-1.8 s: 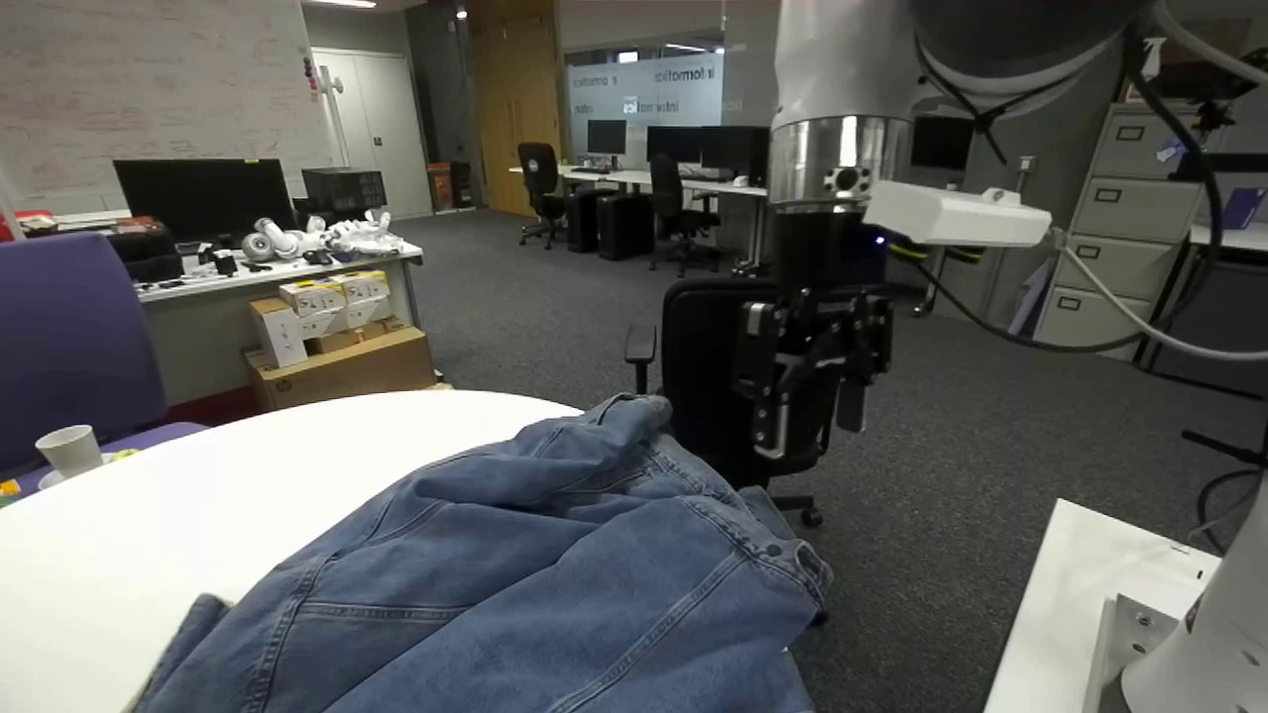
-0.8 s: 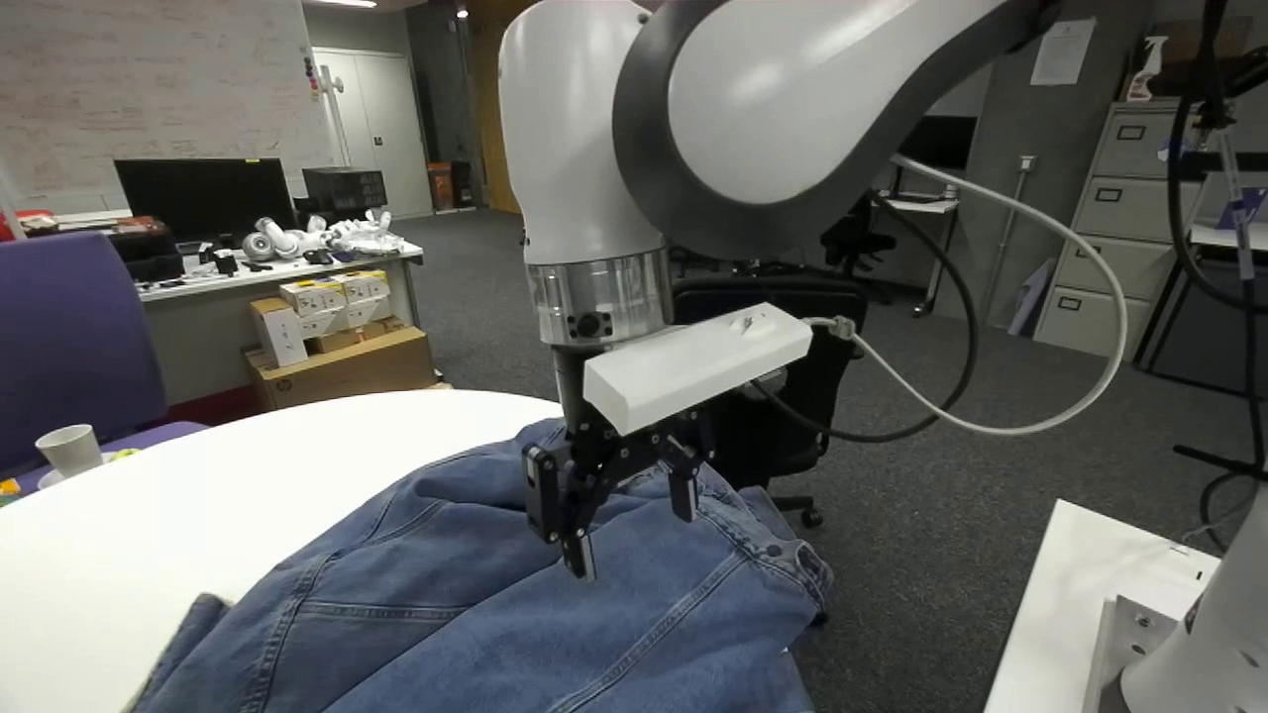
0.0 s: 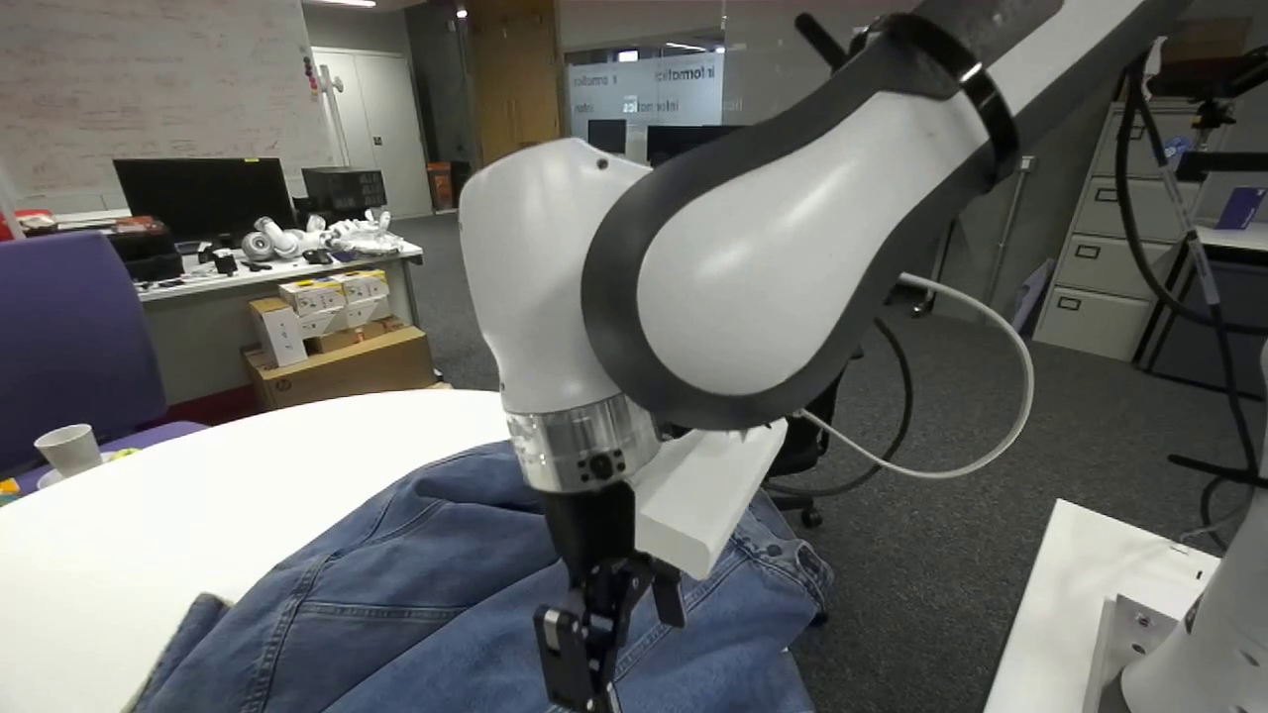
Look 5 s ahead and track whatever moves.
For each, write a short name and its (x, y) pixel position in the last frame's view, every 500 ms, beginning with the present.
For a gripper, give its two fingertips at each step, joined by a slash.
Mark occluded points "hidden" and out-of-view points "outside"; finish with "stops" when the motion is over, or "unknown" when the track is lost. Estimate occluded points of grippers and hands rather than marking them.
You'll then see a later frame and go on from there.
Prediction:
gripper: (668, 624)/outside (724, 641)/outside (716, 641)/outside (653, 676)/outside (648, 685)/outside (648, 686)/outside (572, 658)/outside outside outside (551, 681)/(554, 689) (581, 500)/(583, 504)

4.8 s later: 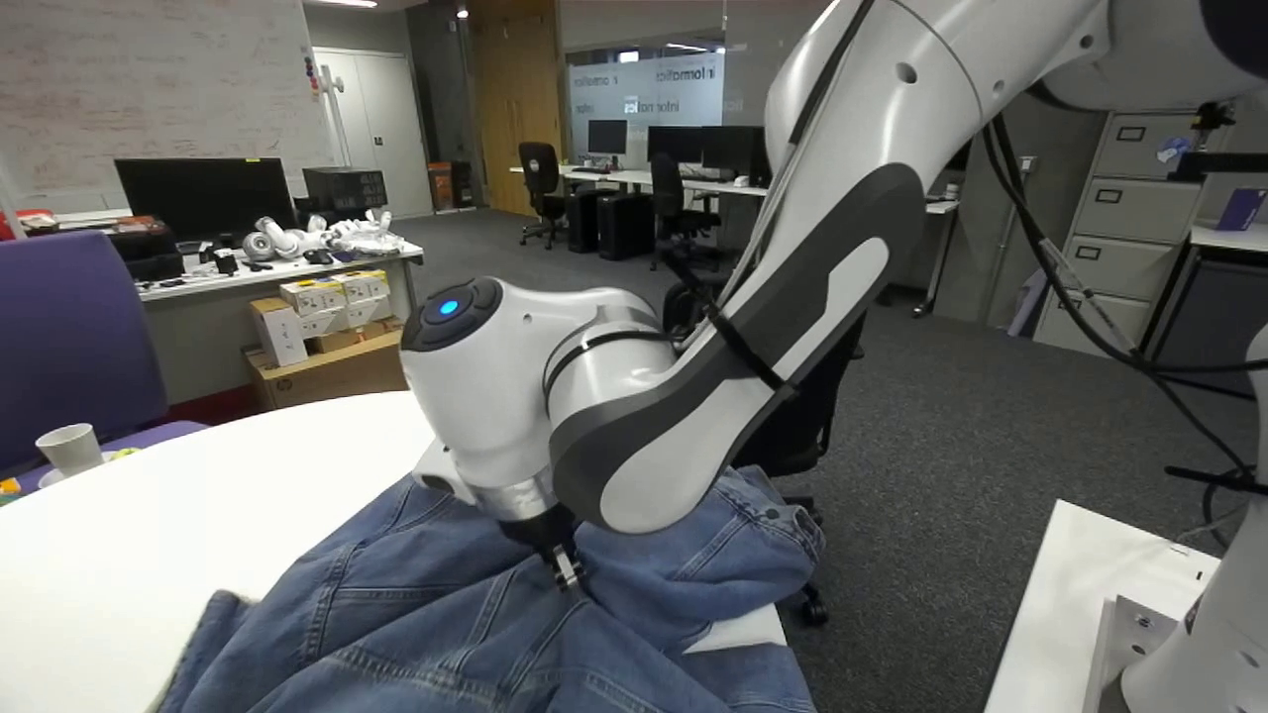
blue denim jacket: (525, 602) (534, 557) (539, 536) (537, 545) (535, 555) stops
gripper: (565, 572)/(567, 577) (609, 418)/(610, 422) (622, 399)/(628, 418) (603, 412)/(616, 449) (565, 417)/(573, 483) (529, 450)/(512, 514) (527, 455)/(509, 517) (482, 479)/(466, 528) (444, 583)/(454, 640) (472, 586)/(516, 621) (477, 528)/(516, 560)

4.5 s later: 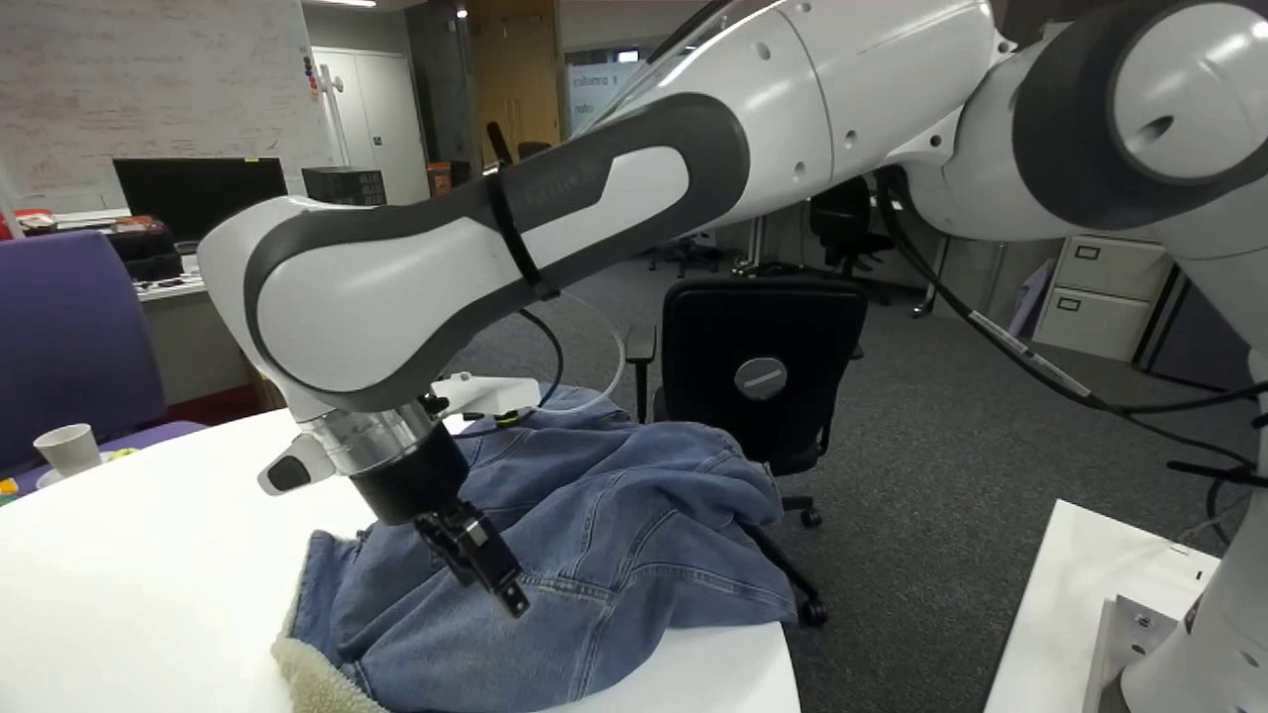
blue denim jacket: (535, 557) (535, 557) (534, 561) (531, 567) (535, 571) (541, 574) (553, 576) (578, 576) stops
gripper: (475, 580)/(520, 613) (476, 528)/(514, 560) (480, 552)/(504, 575) (478, 597)/(481, 601) (487, 638)/(489, 642) (482, 640)/(485, 644) (528, 666)/(531, 671) (605, 671)/(608, 676) (621, 652)/(629, 663) (624, 627)/(660, 675) (579, 621)/(626, 698)

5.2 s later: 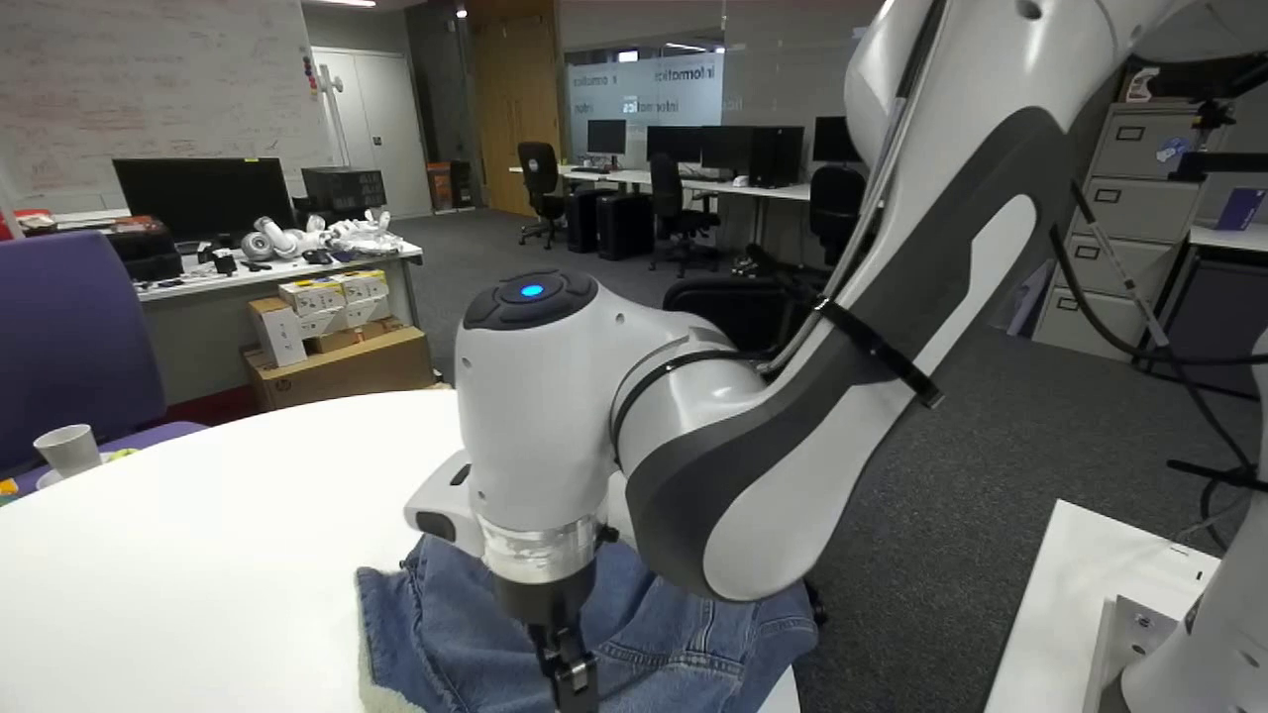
blue denim jacket: (584, 574) (584, 574) (584, 574) (584, 574) (584, 574) (584, 574) (584, 574) (584, 574) (587, 572) (599, 561) (616, 544)
gripper: (531, 622)/(566, 711) (515, 640)/outside (500, 674)/outside (479, 670)/outside (479, 690)/outside (466, 703)/outside (473, 702)/outside (504, 672)/outside (500, 678)/outside (502, 661)/(502, 674) (498, 580)/(497, 591)

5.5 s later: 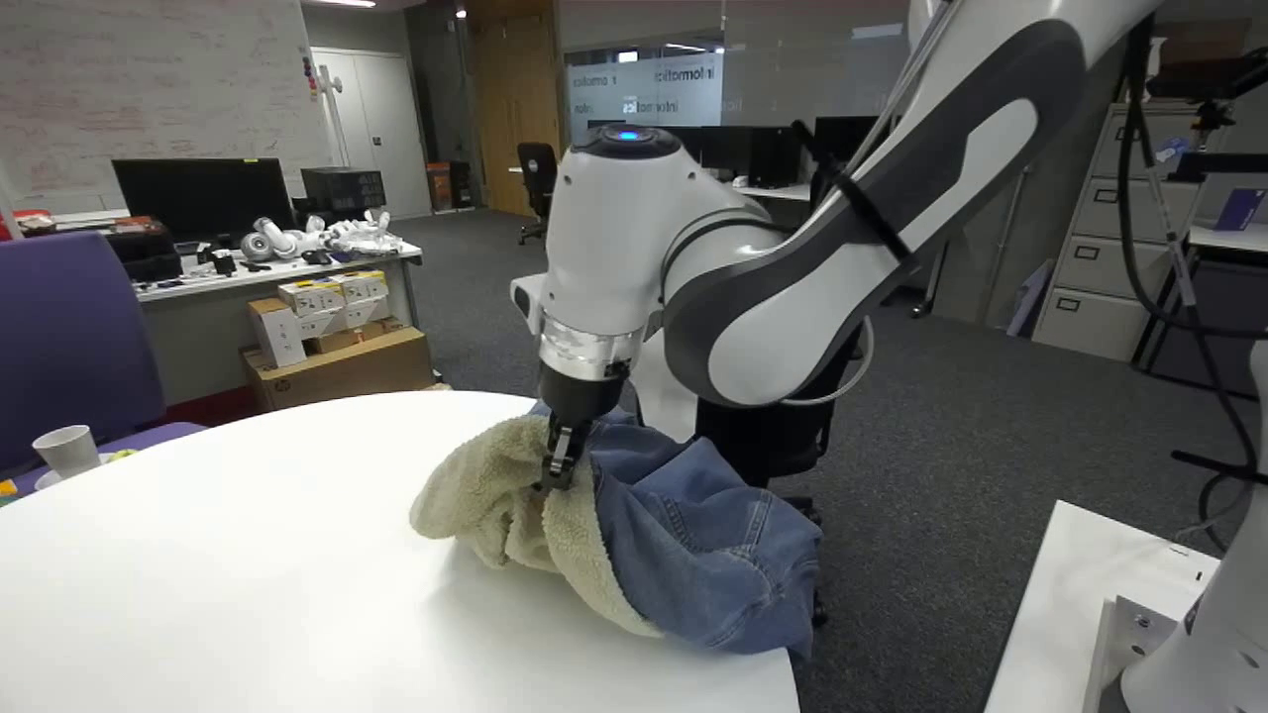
blue denim jacket: (634, 527) (676, 513) (717, 499) (757, 505) (797, 511) (824, 515) (822, 515) (809, 501) (753, 433) (731, 398) (731, 384)
gripper: (560, 472)/(557, 480) (646, 452)/(642, 458) (727, 404)/(722, 407) (785, 316)/(780, 317) (819, 301)/(814, 302) (818, 298)/(814, 299) (799, 325)/(793, 325) (784, 295)/(778, 293) (785, 254)/(779, 252) (762, 200)/(757, 196) (759, 178)/(754, 174)

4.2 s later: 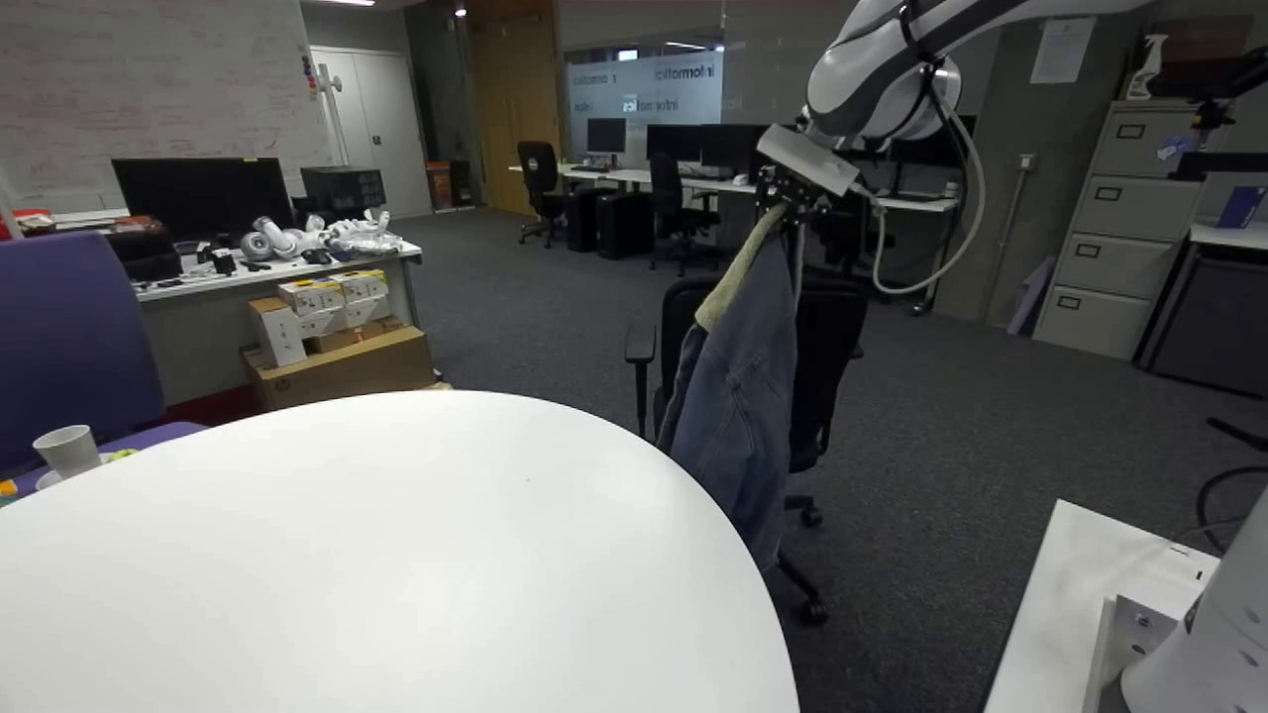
blue denim jacket: (731, 406) (731, 392) (731, 378) (720, 366) (699, 336) (691, 303) (708, 302) (737, 316) (765, 329) (802, 348) (829, 369)
gripper: (774, 236)/(768, 233) (759, 180)/(754, 176) (759, 178)/(754, 174) (734, 202)/(730, 198) (712, 138)/(708, 133) (719, 85)/(716, 80) (749, 59)/(748, 54) (789, 78)/(788, 73) (801, 111)/(800, 106) (782, 143)/(781, 139) (768, 215)/(767, 212)

